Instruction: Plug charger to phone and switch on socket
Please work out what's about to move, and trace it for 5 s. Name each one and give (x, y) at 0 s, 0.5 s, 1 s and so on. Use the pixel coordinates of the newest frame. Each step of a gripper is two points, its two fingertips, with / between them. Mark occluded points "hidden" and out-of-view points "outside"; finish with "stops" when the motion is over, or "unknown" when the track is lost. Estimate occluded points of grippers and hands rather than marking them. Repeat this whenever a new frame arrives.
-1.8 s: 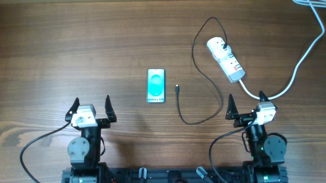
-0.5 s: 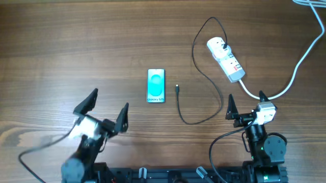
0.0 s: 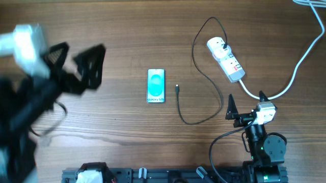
robot's left gripper: (70, 42)/(104, 45) (132, 60)/(160, 56) (141, 81)/(165, 80) (146, 86)/(169, 85) (146, 84)/(169, 84) (146, 87)/(169, 86) (146, 87)/(168, 86) (148, 87)/(165, 87) (147, 89)/(163, 89) (147, 84)/(163, 83) (145, 88)/(164, 88)

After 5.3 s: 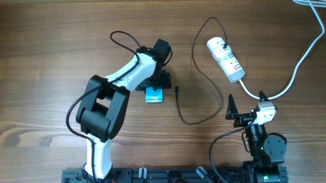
blue Galaxy phone: (154, 86) (154, 82) (159, 64) (161, 53) (159, 50) hidden hidden (163, 43) hidden hidden (132, 51)
robot's left gripper: (144, 89)/(165, 88) (149, 88)/(163, 88) (162, 68)/(168, 56) (161, 60)/(162, 43) (159, 59)/(160, 41) (159, 59)/(160, 42) (159, 59)/(160, 42) (159, 58)/(160, 32) (159, 49)/(159, 39) (159, 44)/(159, 44) (143, 49)/(143, 48)
robot's right gripper: (231, 95)/(259, 91) (231, 95)/(259, 91) (231, 95)/(259, 91) (221, 106)/(229, 94) (191, 82)/(217, 80) (145, 56)/(166, 54) (157, 50)/(165, 50) (163, 45)/(164, 45) (167, 48)/(167, 49) (159, 45)/(161, 53) (203, 50)/(233, 61)

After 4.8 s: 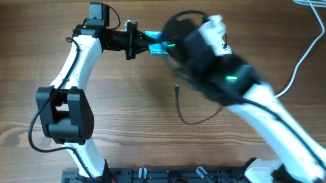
blue Galaxy phone: (157, 44) (95, 61) (93, 61) (92, 61) (92, 61) (92, 61) (123, 37) (146, 30) (156, 27) stops
black charging cable: (202, 76) (202, 76) (202, 76) (202, 76) (202, 76) (202, 76) (200, 73) (196, 71) (194, 69) stops
robot's left gripper: (158, 43)/(158, 43) (94, 58)/(95, 57) (91, 58)/(91, 58) (91, 58)/(91, 58) (91, 58)/(91, 58) (91, 58)/(91, 57) (123, 37)/(124, 37) (157, 30)/(157, 30) stops
robot's right gripper: (170, 27)/(193, 49) (176, 83)/(195, 84) (174, 94)/(186, 94) (177, 93)/(182, 93) (177, 94)/(182, 94) (179, 95)/(181, 95) (173, 88)/(174, 88) (162, 84)/(162, 84) (162, 75)/(163, 75) (163, 71)/(163, 71) (162, 70)/(162, 70)

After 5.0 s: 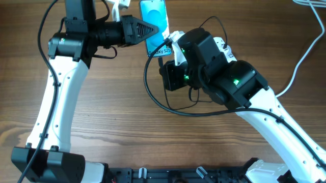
blue Galaxy phone: (155, 28) (156, 48) (159, 66) (161, 74) stops
black charging cable: (193, 68) (191, 72) (189, 77) stops
robot's left gripper: (157, 30)/(157, 30) (155, 35)/(155, 35) (164, 70)/(164, 70) (153, 76)/(159, 75) (112, 46)/(137, 41) (95, 39)/(124, 33) stops
robot's right gripper: (162, 70)/(162, 70) (155, 69)/(177, 64) (207, 59)/(236, 63) (208, 59)/(237, 64) (241, 46)/(267, 56) (233, 52)/(255, 59) (235, 56)/(256, 64) (233, 56)/(253, 65) (233, 54)/(252, 64) (232, 54)/(251, 65) (234, 56)/(255, 66)

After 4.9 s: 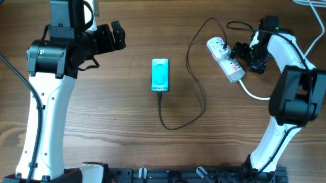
robot's left gripper: (95, 39)/(124, 33) (95, 39)/(124, 34) (95, 39)/(124, 33) (95, 40)/(124, 34) (95, 40)/(124, 34) (95, 39)/(124, 33) (95, 39)/(124, 33) (95, 41)/(124, 35) (77, 105)/(106, 98) (85, 94)/(112, 94) (88, 98)/(114, 97)
robot's right gripper: (230, 59)/(249, 69) (231, 76)/(260, 81) (238, 85)/(271, 85) (234, 100)/(266, 93) (230, 94)/(260, 88) (243, 92)/(273, 93) stops

